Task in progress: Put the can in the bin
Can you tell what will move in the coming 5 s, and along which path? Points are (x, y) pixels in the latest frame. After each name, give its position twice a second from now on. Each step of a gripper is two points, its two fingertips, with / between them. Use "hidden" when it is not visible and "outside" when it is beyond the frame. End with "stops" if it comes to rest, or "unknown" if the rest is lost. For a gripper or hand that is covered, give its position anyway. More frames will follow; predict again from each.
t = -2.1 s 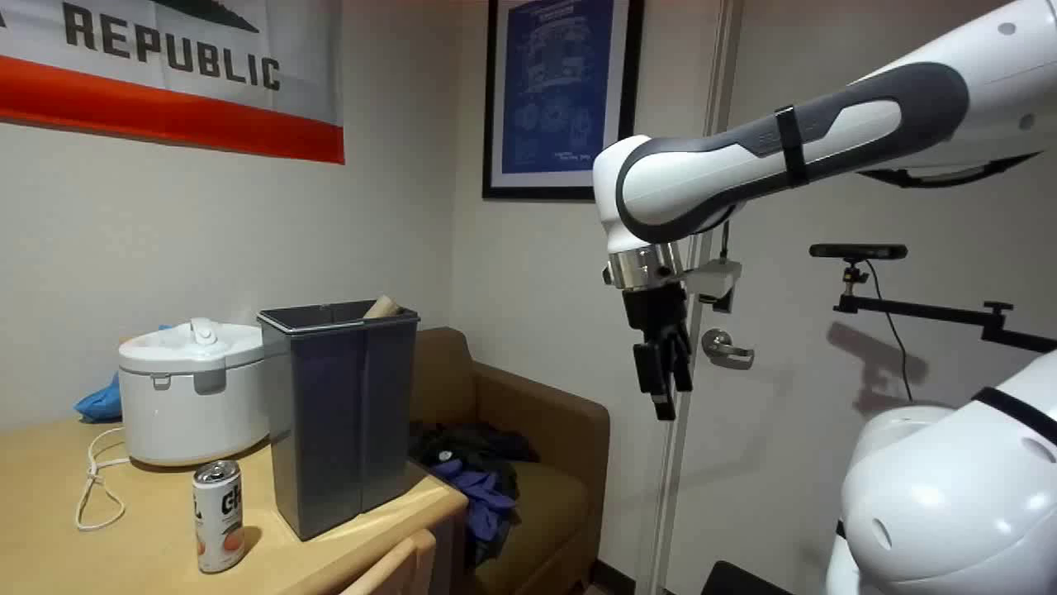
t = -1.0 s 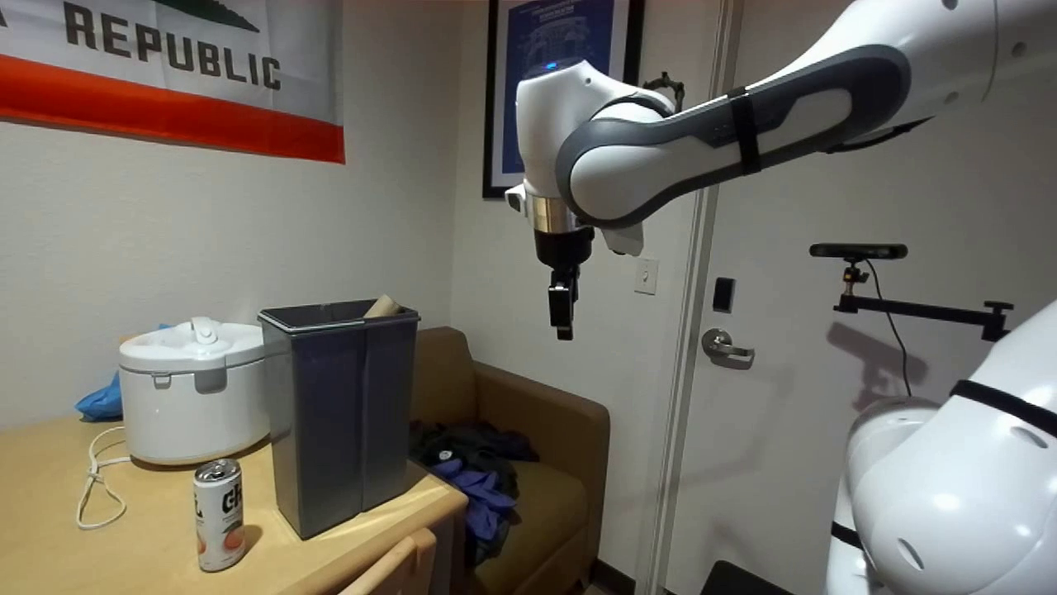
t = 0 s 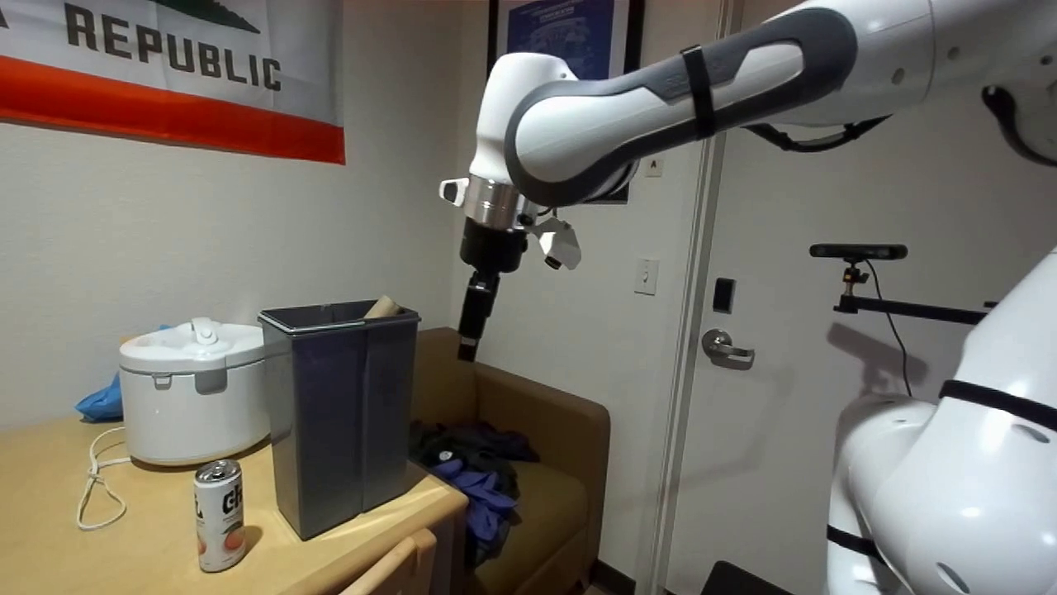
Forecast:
gripper: (476, 327)/(467, 357) (370, 341)/(366, 373) (359, 346)/(357, 380) (243, 349)/(226, 383) (160, 349)/(128, 380) (188, 371)/(145, 412) (194, 404)/(159, 461) (189, 409)/(156, 467) (199, 420)/(168, 476) (223, 421)/(197, 470) (213, 440)/(185, 491)

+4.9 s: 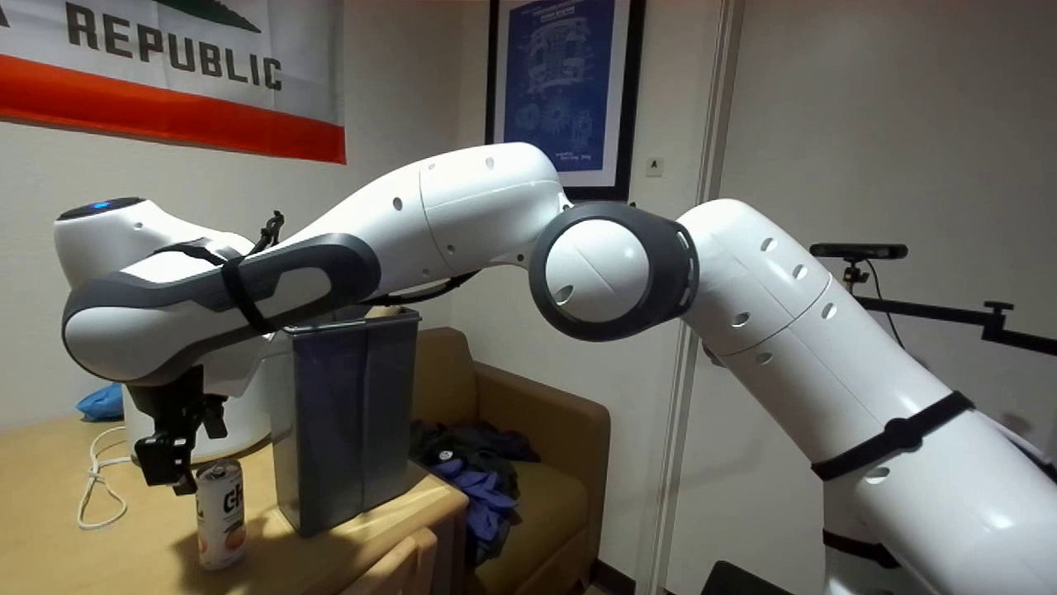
white drink can: (218, 516) (218, 516) (218, 516) (218, 516) (218, 516) (218, 516) (218, 516) (218, 515) (212, 501) (208, 458) (210, 386)
gripper: (217, 438)/(190, 489) (213, 443)/(185, 494) (239, 433)/(214, 481) (223, 453)/(196, 505) (217, 465)/(190, 518) (220, 444)/(192, 494) (225, 447)/(198, 496) (232, 471)/(208, 520) (231, 485)/(217, 515) (212, 442)/(197, 470) (213, 361)/(195, 384)

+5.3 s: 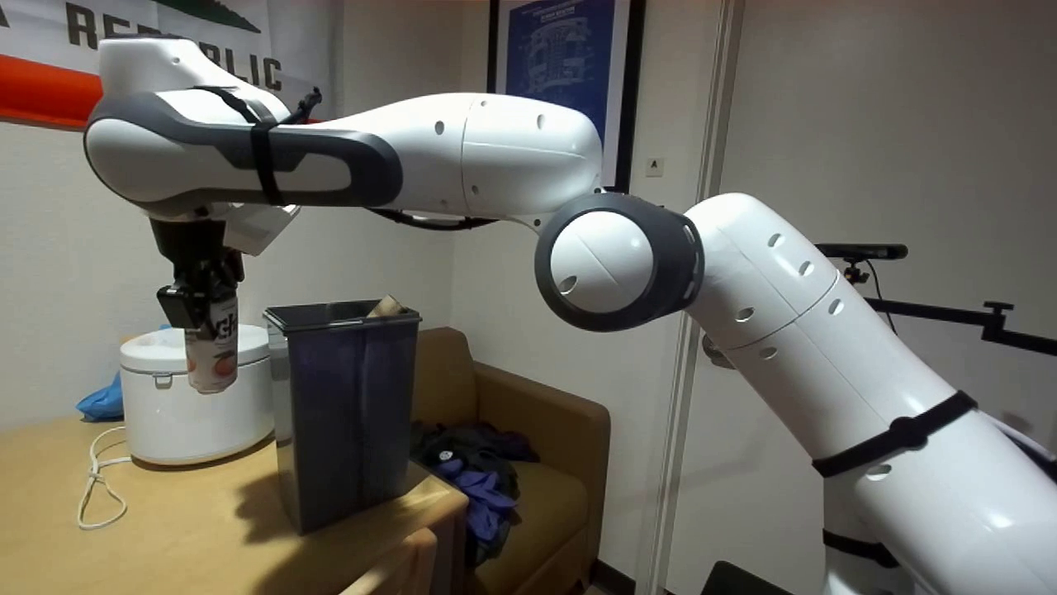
white drink can: (211, 339) (226, 294) (241, 250) (262, 231) (296, 266) (330, 300) (329, 319) (329, 328) stops
gripper: (225, 318)/(208, 339) (248, 279)/(231, 298) (241, 221)/(222, 237) (280, 204)/(263, 219) (323, 245)/(309, 259) (341, 288)/(329, 304) (339, 298)/(327, 314) (336, 316)/(322, 333) (346, 295)/(324, 321) (354, 250)/(331, 275) (323, 247)/(296, 272)

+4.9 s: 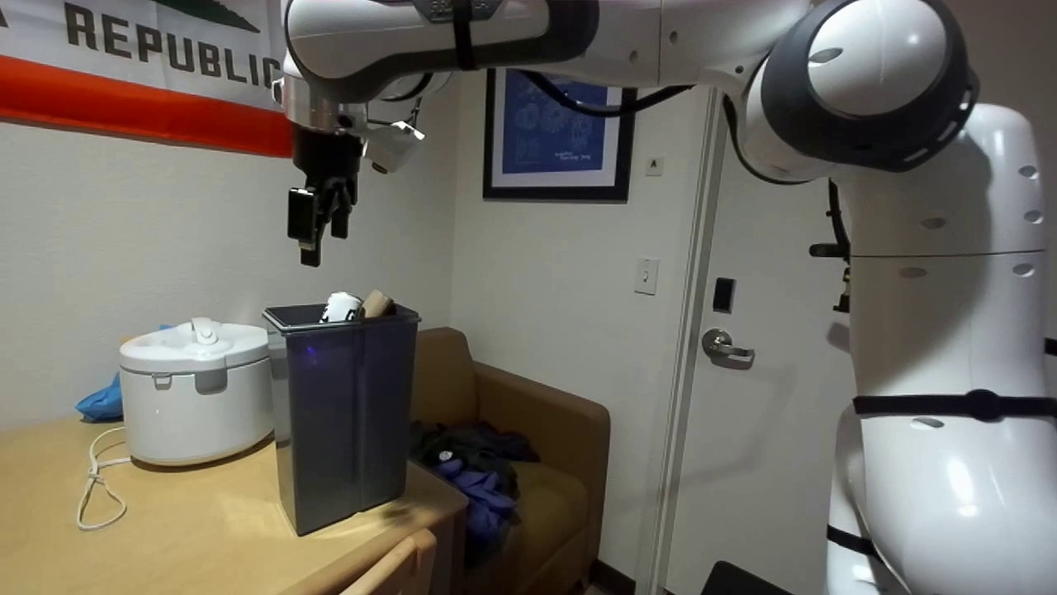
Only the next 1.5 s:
gripper: (337, 237)/(312, 263) (286, 295)/(253, 322) (316, 385)/(279, 418) (370, 451)/(325, 489)

